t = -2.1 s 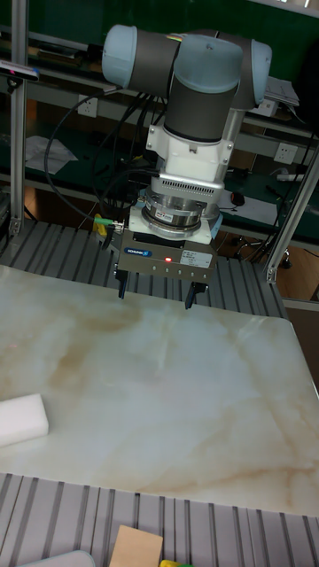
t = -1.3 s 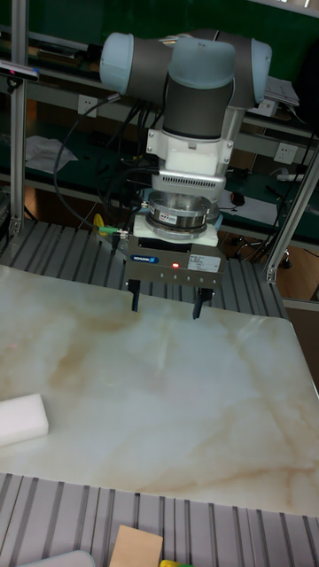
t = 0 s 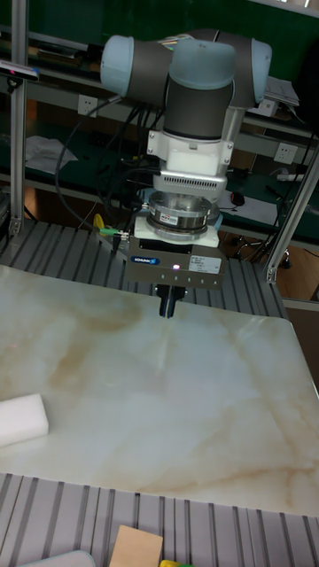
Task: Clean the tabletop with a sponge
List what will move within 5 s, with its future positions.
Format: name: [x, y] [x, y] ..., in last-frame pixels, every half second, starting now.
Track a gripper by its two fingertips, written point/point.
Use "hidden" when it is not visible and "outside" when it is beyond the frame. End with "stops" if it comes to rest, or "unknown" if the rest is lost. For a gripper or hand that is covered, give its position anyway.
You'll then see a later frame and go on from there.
black two-finger gripper: [163, 317]/[169, 318] [157, 314]/[164, 315] [156, 311]/[162, 312] [157, 308]/[163, 309] [151, 305]/[157, 306] [145, 301]/[151, 302] [146, 302]/[152, 303] [148, 305]/[155, 306] [152, 308]/[158, 309] [152, 313]/[159, 314] [147, 329]/[154, 330]

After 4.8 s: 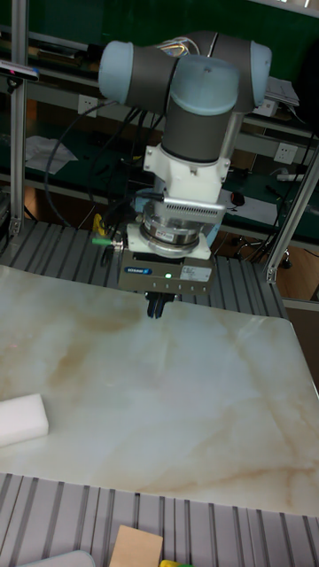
black two-finger gripper: [151, 317]/[158, 318] [142, 347]/[149, 348] [134, 371]/[142, 372] [135, 373]/[142, 374] [116, 375]/[124, 375] [98, 378]/[106, 377] [81, 377]/[89, 375] [65, 373]/[73, 372] [56, 372]/[64, 371] [57, 379]/[64, 375] [40, 398]/[46, 393]

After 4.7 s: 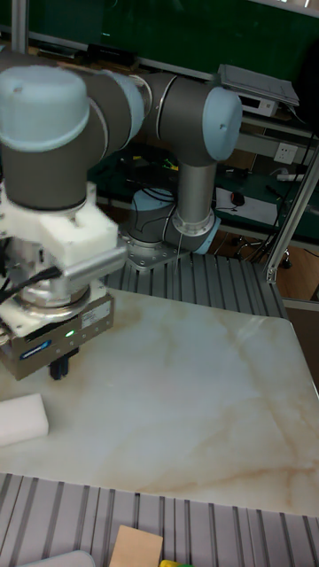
black two-finger gripper: [57, 380]/[64, 376] [28, 409]/[34, 405] [6, 434]/[13, 427] [12, 438]/[25, 423] [18, 442]/[38, 419] [27, 445]/[42, 417] [36, 448]/[46, 416] [45, 451]/[50, 415] [40, 449]/[41, 413] [32, 443]/[31, 407] [26, 434]/[21, 400]

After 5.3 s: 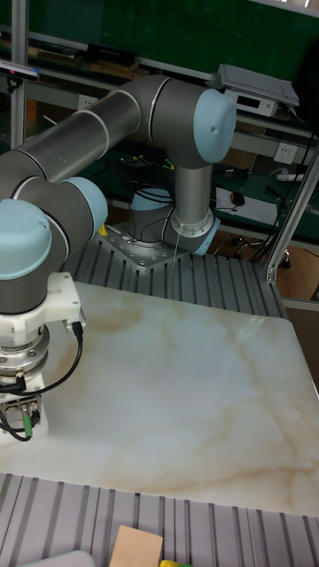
black two-finger gripper: [26, 431]/[18, 397] [22, 434]/[13, 400] [20, 435]/[10, 401] [20, 435]/[10, 401] [21, 432]/[13, 399] [22, 431]/[14, 398] [23, 431]/[16, 398] [23, 430]/[15, 397] [21, 430]/[13, 397] [19, 430]/[12, 396] [17, 430]/[11, 396]

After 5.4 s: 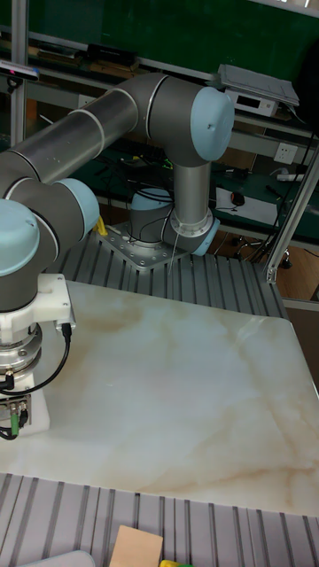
black two-finger gripper: [15, 430]/[10, 396] [12, 429]/[8, 395] [10, 428]/[6, 394] [11, 429]/[7, 395] [12, 431]/[9, 396] [14, 432]/[11, 397] [16, 433]/[12, 397] [17, 434]/[13, 398] [17, 437]/[13, 401] [17, 440]/[13, 403] [17, 440]/[14, 406]

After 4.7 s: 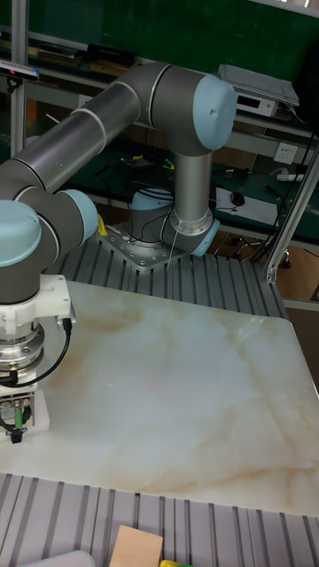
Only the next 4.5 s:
white sponge: [20, 416] [20, 416] [21, 417] [21, 417] [22, 417] [22, 417] [19, 414] [15, 412] [11, 409] [7, 404]
black two-finger gripper: [17, 441]/[13, 405] [18, 439]/[14, 406] [19, 437]/[15, 408] [19, 435]/[16, 410] [20, 435]/[18, 410] [21, 435]/[19, 410] [16, 432]/[16, 408] [10, 430]/[11, 405] [4, 427]/[6, 402] [1, 421]/[4, 398]

